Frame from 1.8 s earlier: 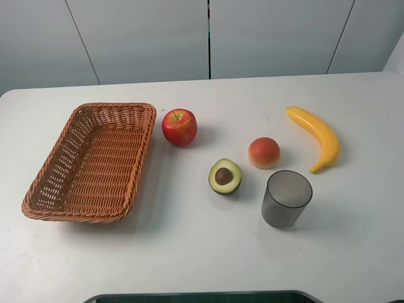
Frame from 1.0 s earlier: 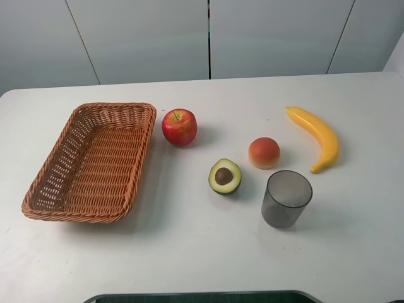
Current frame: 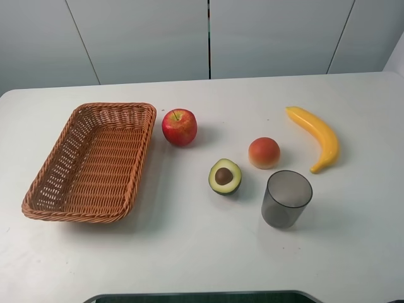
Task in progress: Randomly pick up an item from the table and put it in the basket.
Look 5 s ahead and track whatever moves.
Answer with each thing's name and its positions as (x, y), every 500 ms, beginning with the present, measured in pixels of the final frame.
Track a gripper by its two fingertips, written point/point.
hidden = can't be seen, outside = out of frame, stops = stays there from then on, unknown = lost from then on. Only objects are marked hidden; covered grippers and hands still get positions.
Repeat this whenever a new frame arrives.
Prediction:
black robot gripper: outside outside outside outside outside (255, 158)/(280, 151) (215, 172)/(259, 158) (196, 180)/(249, 168) (194, 183)/(246, 175) (197, 185)/(247, 177) (200, 186)/(249, 178)

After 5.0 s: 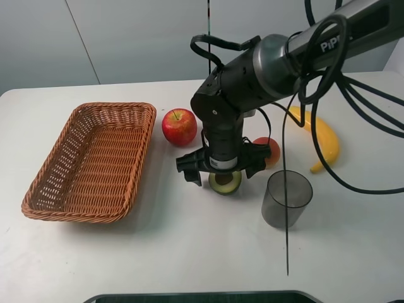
avocado half: (225, 177) (225, 177) (224, 177) (223, 177) (191, 156) (150, 130) (113, 117) (85, 145) (84, 162) (104, 161) (107, 165)
black robot gripper: (200, 186)/(249, 178) (200, 189)/(247, 182) (203, 189)/(244, 183) (207, 188)/(239, 183) (175, 167)/(208, 161) (133, 141)/(171, 133) (95, 128)/(135, 117) (68, 158)/(104, 140) (69, 176)/(102, 156) (57, 179)/(110, 144) (77, 163)/(135, 125)

